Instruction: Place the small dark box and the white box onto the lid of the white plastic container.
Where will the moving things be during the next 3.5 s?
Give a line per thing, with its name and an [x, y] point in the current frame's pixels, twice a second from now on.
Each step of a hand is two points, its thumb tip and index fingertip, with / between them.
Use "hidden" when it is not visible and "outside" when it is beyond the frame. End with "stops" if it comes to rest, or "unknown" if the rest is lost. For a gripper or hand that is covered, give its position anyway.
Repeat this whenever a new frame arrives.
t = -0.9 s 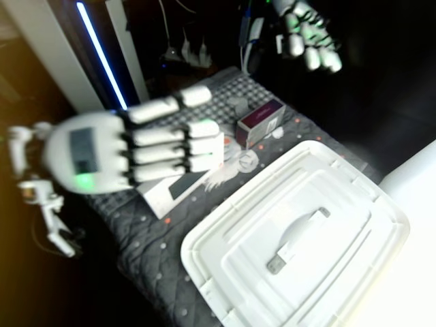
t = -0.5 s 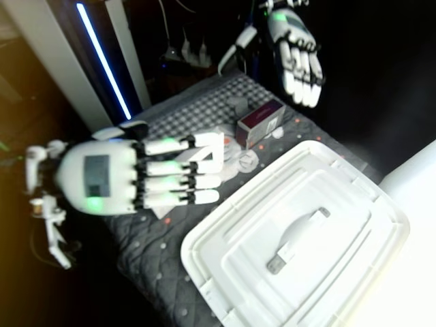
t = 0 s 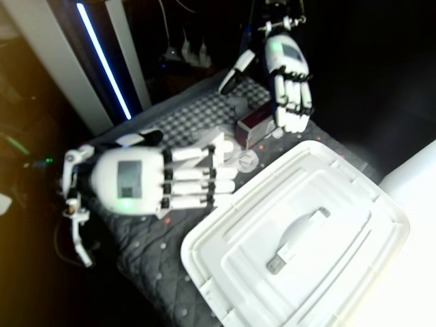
small dark box: [261, 123] [260, 123] [257, 117] [266, 119] [300, 137] [329, 168] [334, 190] [336, 202]
white box: [183, 173] [182, 173] [179, 168] [180, 167] [213, 188] [242, 219] [265, 246] [277, 259]
left robot hand: [161, 136]/[232, 146] [165, 144]/[227, 163] [160, 160]/[200, 178] [159, 164]/[199, 182] [181, 186]/[229, 213] [204, 215]/[299, 238] [203, 174]/[317, 187] [203, 154]/[326, 162]
right robot hand: [222, 93]/[281, 126] [231, 101]/[276, 133] [254, 99]/[260, 126] [265, 101]/[273, 127] [295, 114]/[317, 145] [311, 147]/[381, 171] [287, 141]/[370, 167] [275, 138]/[364, 166]

